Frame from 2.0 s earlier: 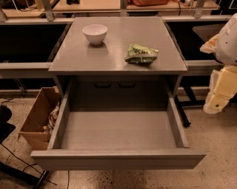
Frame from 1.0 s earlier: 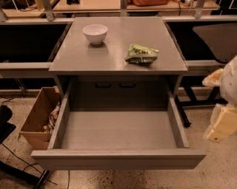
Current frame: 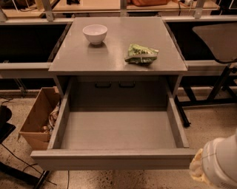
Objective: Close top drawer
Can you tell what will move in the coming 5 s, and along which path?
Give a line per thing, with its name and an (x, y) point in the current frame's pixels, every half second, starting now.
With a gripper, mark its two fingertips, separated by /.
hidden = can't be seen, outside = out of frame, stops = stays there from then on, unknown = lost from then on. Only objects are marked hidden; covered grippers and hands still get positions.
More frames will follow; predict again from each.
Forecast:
grey top drawer: (118, 124) (118, 124) (118, 124) (119, 123) (120, 120) (119, 115) (119, 113) (119, 108) (118, 100) stops
white robot gripper with yellow fingers: (190, 170)/(193, 177) (186, 179)/(186, 187) (184, 176)/(185, 185) (175, 172)/(175, 179) (169, 169)/(169, 174) (168, 163)/(167, 168) (165, 153)/(165, 158) (163, 145)/(163, 150) (161, 138)/(160, 142) (160, 137)/(160, 142) (161, 133)/(160, 138)

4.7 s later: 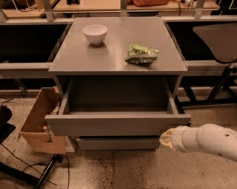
grey top drawer: (118, 100) (118, 97) (118, 94) (118, 91) (118, 89) (118, 87) (118, 87) (118, 85) (118, 84) (118, 83) (118, 82)
white robot gripper with yellow fingers: (161, 137)/(160, 141) (161, 131)/(160, 136) (160, 126)/(159, 130) (159, 119)/(158, 123) (158, 113)/(158, 117) (159, 111)/(158, 115) (158, 109)/(158, 113) (158, 106)/(157, 110) (158, 105)/(157, 109) (158, 104)/(156, 109) (159, 100)/(157, 117)

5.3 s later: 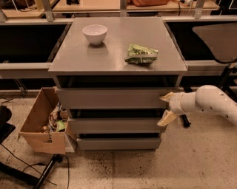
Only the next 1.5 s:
white robot gripper with yellow fingers: (160, 97)/(158, 125) (162, 104)/(161, 123) (165, 110)/(164, 121) (167, 115)/(166, 119)

